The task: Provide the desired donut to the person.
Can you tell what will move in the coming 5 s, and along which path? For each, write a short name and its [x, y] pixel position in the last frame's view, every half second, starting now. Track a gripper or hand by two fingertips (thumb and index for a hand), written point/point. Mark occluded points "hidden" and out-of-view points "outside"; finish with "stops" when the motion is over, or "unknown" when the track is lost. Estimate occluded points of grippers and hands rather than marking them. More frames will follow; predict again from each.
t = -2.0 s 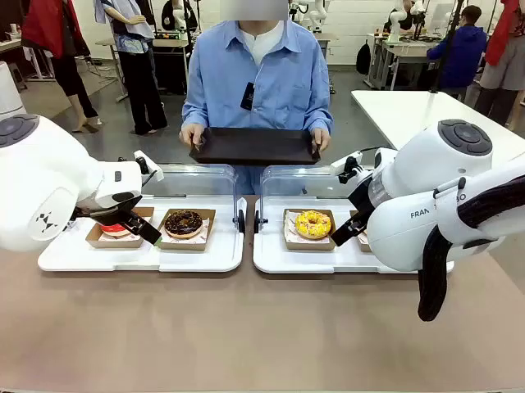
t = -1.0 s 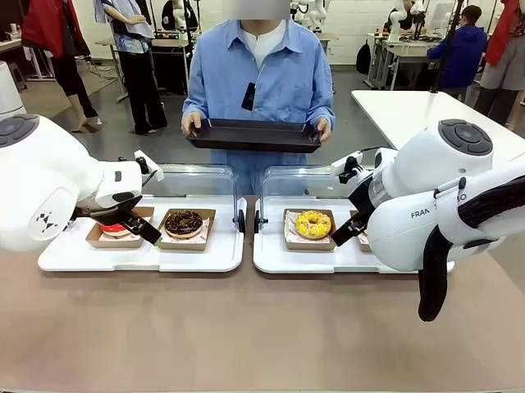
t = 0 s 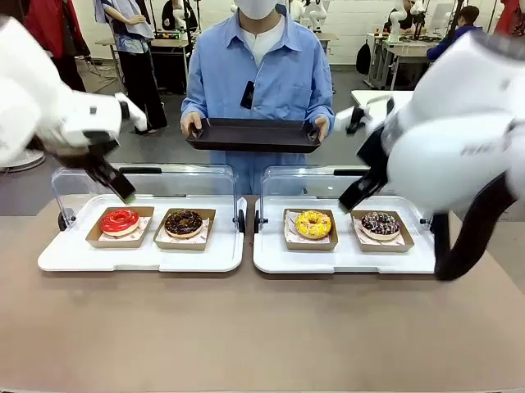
black serving tray: [253, 135] [254, 135] [255, 134] [255, 135] [255, 135] [254, 135] [253, 134] [252, 133] [249, 133] [244, 132] [241, 127]
hand on the left: [199, 128]/[190, 135] [201, 127]/[191, 135] [202, 125]/[191, 134] [201, 127]/[191, 135] [201, 128]/[191, 135] [200, 127]/[190, 134] [201, 124]/[193, 134] [201, 123]/[194, 133] [199, 124]/[191, 133] [196, 122]/[188, 133] [194, 118]/[186, 129]
hand on the right: [317, 124]/[320, 138] [318, 123]/[321, 138] [319, 123]/[321, 137] [319, 124]/[322, 138] [319, 124]/[322, 138] [318, 124]/[321, 138] [317, 124]/[319, 138] [316, 123]/[318, 138] [313, 124]/[317, 138] [320, 83]/[341, 77] [299, 114]/[308, 127]
robot's left gripper: [131, 202]/[103, 181] [113, 132]/[81, 112] [113, 132]/[81, 112] [123, 125]/[99, 114] [51, 112]/[75, 110] outside/[13, 112] outside outside stops
robot's right gripper: [373, 190]/[343, 210] [408, 118]/[370, 134] [407, 117]/[370, 133] [407, 118]/[376, 131] [442, 124]/[450, 128] [505, 131]/outside outside outside stops

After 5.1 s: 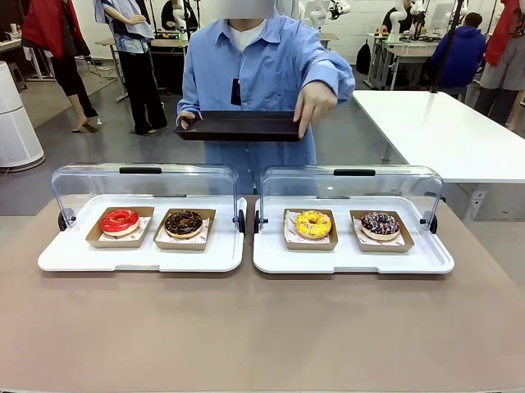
hand on the right: [295, 120]/[301, 137] [294, 127]/[299, 156] [294, 132]/[299, 160] [296, 132]/[300, 160] [298, 132]/[302, 160] [299, 132]/[304, 160] [301, 134]/[305, 163] stops
robot's right gripper: outside outside outside outside [461, 129]/[485, 147] [372, 171]/[384, 190] [358, 200]/[369, 221] [359, 200]/[370, 220] [359, 200]/[370, 220] [329, 205]/[335, 227] [300, 210]/[304, 232]

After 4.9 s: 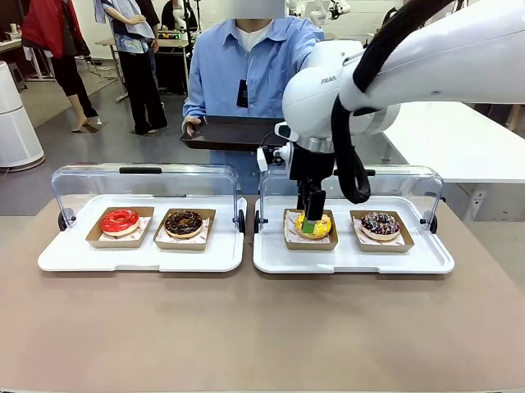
hand on the right: [300, 136]/[304, 165] [300, 136]/[304, 165] [301, 136]/[304, 165] [301, 136]/[305, 165] [302, 136]/[305, 165] [303, 136]/[306, 165] [305, 136]/[308, 165] [313, 134]/[316, 160] [320, 132]/[323, 153] [314, 129]/[317, 145] [309, 129]/[314, 144]
robot's right gripper: [304, 210]/[310, 231] [292, 220]/[294, 240] [291, 219]/[293, 240] [293, 222]/[295, 246] [296, 225]/[295, 250] [292, 229]/[290, 254] [296, 233]/[294, 258] [294, 234]/[294, 258] [294, 246]/[294, 252] stops

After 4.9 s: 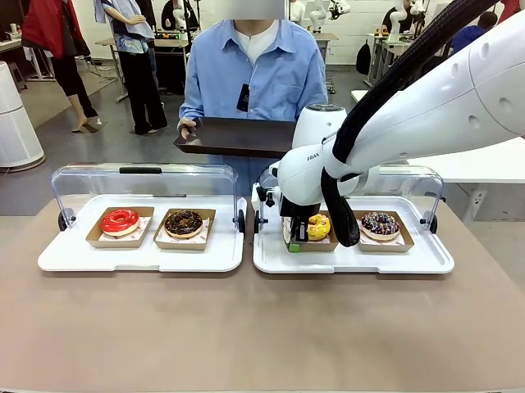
yellow donut in cardboard box: [310, 231] [311, 233] [320, 210] [319, 190] [317, 188] [317, 188] [317, 188] [317, 188] [317, 188] [315, 188] [318, 125]
black serving tray: [244, 138] [245, 136] [245, 133] [244, 133] [241, 129] [239, 140] [240, 144] [240, 147] stops
hand on the left: [195, 124]/[185, 138] [195, 123]/[186, 137] [194, 120]/[185, 133] [194, 120]/[185, 133] [189, 115]/[180, 129] [178, 123]/[169, 142] [176, 127]/[167, 148] stops
hand on the right: [309, 129]/[313, 144] [310, 128]/[314, 142] [310, 125]/[314, 140] [311, 124]/[316, 139] [311, 122]/[317, 138] [312, 126]/[317, 146] [313, 129]/[318, 150] [313, 130]/[319, 152] [314, 130]/[320, 152] stops
robot's right gripper: [294, 248]/[294, 249] [296, 245]/[296, 245] [301, 221]/[301, 221] [297, 201]/[297, 202] [294, 199]/[294, 199] [294, 199]/[294, 199] [294, 199]/[294, 199] [294, 199]/[294, 199] [294, 199]/[294, 199] [292, 198]/[292, 199] [291, 145]/[291, 146]

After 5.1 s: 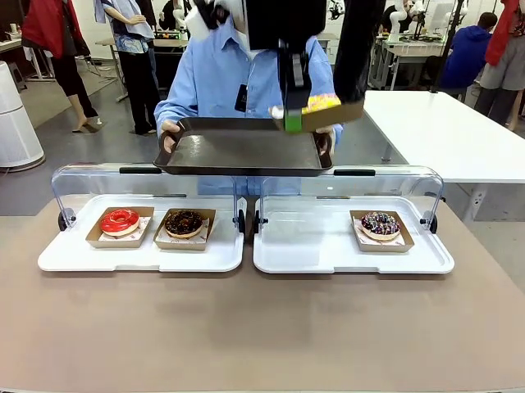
yellow donut in cardboard box: [318, 113] [304, 105] [294, 113] [294, 124] [295, 135] [294, 141] [291, 144] [290, 144] [288, 144] [290, 136] [293, 129]
black serving tray: [244, 147] [242, 145] [241, 144] [242, 144] [243, 143] [242, 144] [241, 144] [239, 145] [238, 145] [241, 138] [249, 131]
hand on the left: [179, 129]/[169, 151] [178, 128]/[168, 149] [178, 126]/[168, 147] [179, 126]/[169, 147] [180, 125]/[170, 147] [180, 126]/[169, 147] [179, 127]/[168, 148] [176, 128]/[166, 149] [174, 128]/[164, 149] [178, 123]/[168, 142] [189, 118]/[181, 135]
hand on the right: [317, 130]/[324, 152] [317, 129]/[323, 151] [317, 128]/[322, 150] [319, 128]/[323, 149] [320, 128]/[324, 149] [320, 128]/[324, 149] [319, 129]/[324, 149] [318, 129]/[322, 149] [317, 128]/[322, 148] [317, 122]/[323, 141] [317, 115]/[322, 133]
robot's right gripper: [292, 129]/[292, 129] [281, 113]/[281, 113] [275, 120]/[274, 120] [276, 128]/[276, 128] [275, 140]/[275, 140] [277, 143]/[276, 149] [279, 136]/[276, 151] [282, 135]/[280, 153] [325, 140]/[332, 162] [397, 182]/[405, 209] [397, 184]/[404, 210]

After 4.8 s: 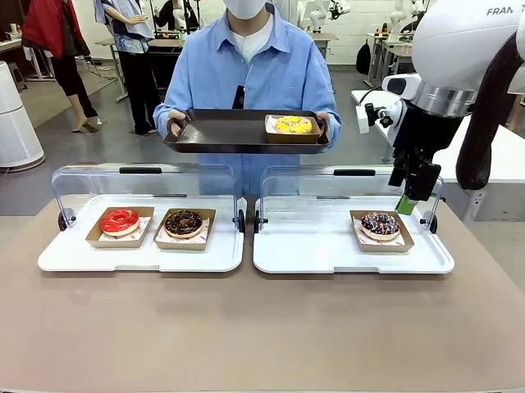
black serving tray: [247, 131] [252, 132] [258, 132] [263, 132] [263, 132] [259, 132] [260, 130] [260, 129] [263, 129] [261, 128] [256, 126]
hand on the left: [185, 117]/[176, 134] [195, 118]/[188, 135] [204, 120]/[199, 136] [210, 119]/[204, 135] [210, 119]/[204, 134] [204, 118]/[199, 134] [199, 116]/[194, 132] [194, 114]/[190, 131] [121, 124]/[105, 134] [104, 131]/[93, 150] [100, 138]/[96, 165]
robot's right gripper: [395, 186]/[403, 212] [397, 182]/[405, 209] [398, 183]/[405, 209] [398, 183]/[406, 209] [440, 158]/[460, 183] [503, 147]/outside [522, 169]/outside [523, 165]/outside stops

